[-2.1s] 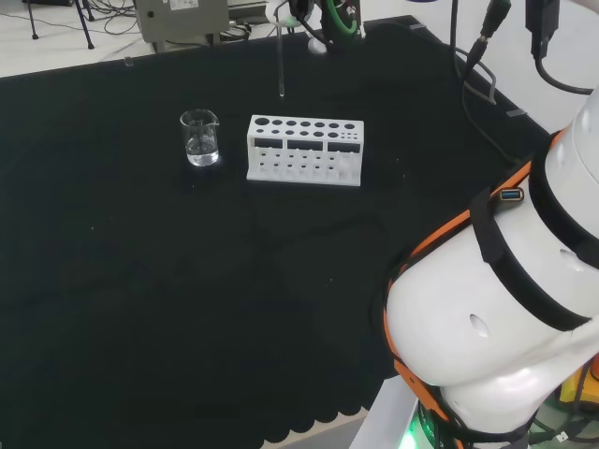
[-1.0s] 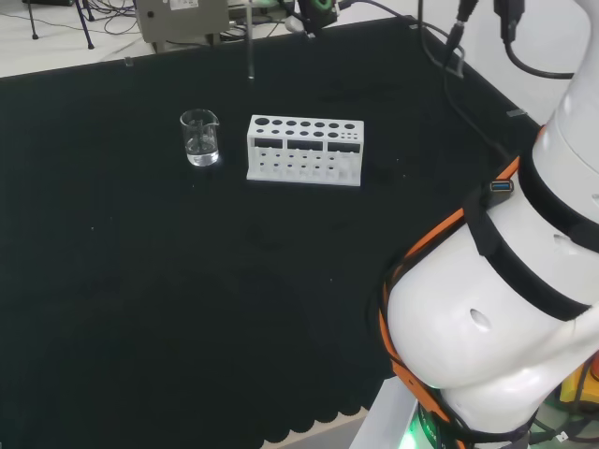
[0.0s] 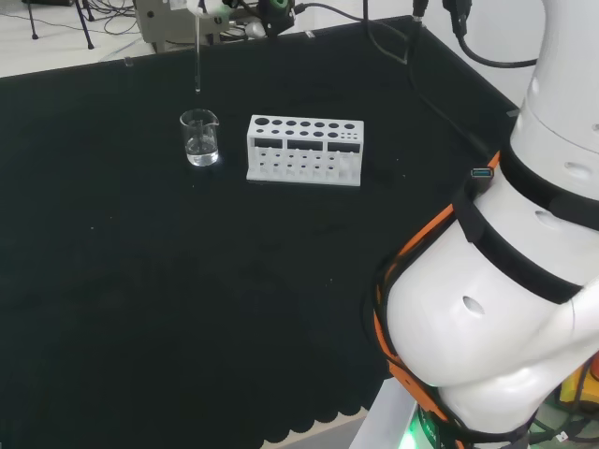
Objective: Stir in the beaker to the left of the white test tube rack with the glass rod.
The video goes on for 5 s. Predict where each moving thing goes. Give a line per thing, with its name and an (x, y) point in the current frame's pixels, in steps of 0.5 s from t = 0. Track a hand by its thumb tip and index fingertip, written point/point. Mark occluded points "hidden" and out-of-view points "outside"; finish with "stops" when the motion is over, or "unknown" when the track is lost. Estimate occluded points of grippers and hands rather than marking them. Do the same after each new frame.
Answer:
glass rod: (197, 43) (193, 55) (195, 72) (202, 83) (205, 91) (203, 94) (195, 95) (193, 95) (208, 94) (200, 92) (197, 90)
white five-fingered robot hand: (199, 14)/(191, 7) (195, 25)/(186, 18) (197, 43)/(188, 34) (204, 54)/(196, 46) (207, 63)/(199, 54) (204, 66)/(197, 58) (196, 67)/(188, 59) (193, 67)/(186, 58) (210, 66)/(202, 58) (201, 64)/(194, 56) (198, 62)/(190, 54)

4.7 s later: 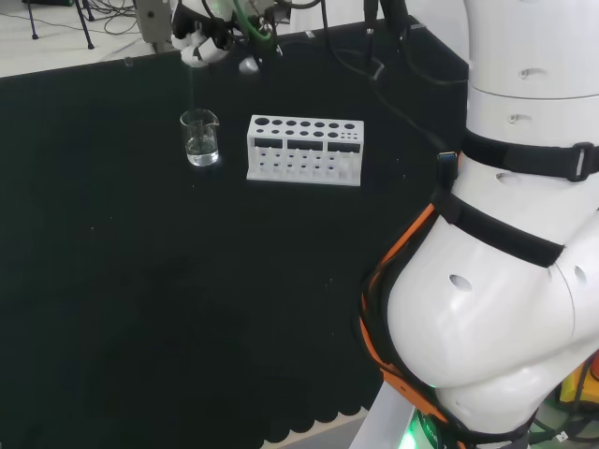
glass rod: (191, 90) (200, 91) (210, 91) (209, 93) (202, 95) (200, 95) (202, 93) (205, 92) (206, 91) (206, 91) (197, 94)
white five-fingered robot hand: (192, 62)/(184, 53) (202, 63)/(195, 54) (212, 63)/(205, 55) (212, 65)/(204, 56) (204, 67)/(196, 59) (200, 67)/(193, 59) (203, 65)/(195, 57) (205, 63)/(197, 55) (207, 63)/(199, 55) (206, 63)/(198, 55) (197, 65)/(189, 57)

